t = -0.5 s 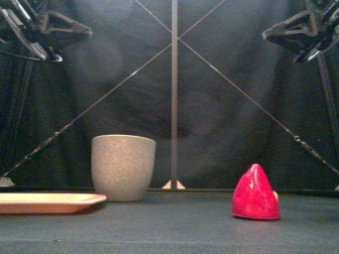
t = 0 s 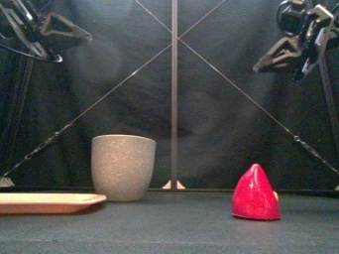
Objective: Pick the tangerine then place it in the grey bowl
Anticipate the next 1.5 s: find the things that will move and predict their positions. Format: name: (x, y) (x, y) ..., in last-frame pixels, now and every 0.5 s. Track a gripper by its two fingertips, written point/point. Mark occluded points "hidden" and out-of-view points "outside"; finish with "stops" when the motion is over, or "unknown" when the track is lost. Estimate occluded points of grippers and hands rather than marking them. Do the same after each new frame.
robot's right gripper: (271, 50)/(270, 51) (262, 84)/(267, 101) (259, 145)/(268, 155) (257, 163)/(267, 170)

